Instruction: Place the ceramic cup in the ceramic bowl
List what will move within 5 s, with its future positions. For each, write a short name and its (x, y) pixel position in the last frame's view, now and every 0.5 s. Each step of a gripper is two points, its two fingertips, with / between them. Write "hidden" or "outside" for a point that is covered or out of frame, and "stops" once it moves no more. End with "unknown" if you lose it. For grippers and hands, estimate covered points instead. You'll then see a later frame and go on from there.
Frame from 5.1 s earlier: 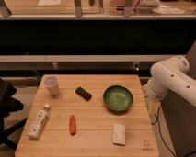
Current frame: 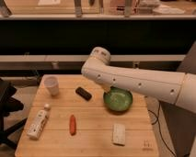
robot's right gripper: (105, 90)/(92, 73) (101, 89)/(87, 74) (98, 88)/(84, 73) (95, 88)/(80, 73) (91, 87)/(75, 74) (88, 87)/(72, 74) (84, 86)/(68, 75) (83, 85)/(65, 75) (80, 85)/(63, 76) (78, 85)/(61, 77) (76, 86)/(58, 79)

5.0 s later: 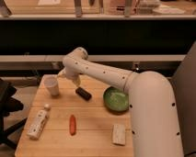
white cup: (52, 86) (52, 87) (52, 87) (51, 87) (51, 88) (51, 88) (50, 89) (50, 89) stops
robot's right gripper: (76, 86)/(58, 79) (73, 87)/(54, 80) (70, 88)/(51, 82) (68, 90)/(49, 86) (67, 91)/(48, 88) (66, 91)/(47, 88) (66, 91)/(47, 87) (65, 90)/(47, 88) (64, 91)/(45, 88) (61, 91)/(47, 89) (56, 91)/(52, 90)

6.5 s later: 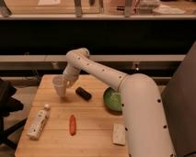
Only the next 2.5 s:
white cup: (60, 86) (67, 85) (74, 84) (81, 83) (89, 83) (97, 82)
robot's right gripper: (67, 88)/(66, 87) (74, 87)/(73, 87) (80, 87)/(79, 86) (86, 86)/(84, 86) (96, 86)/(95, 85) (103, 87)/(102, 86)

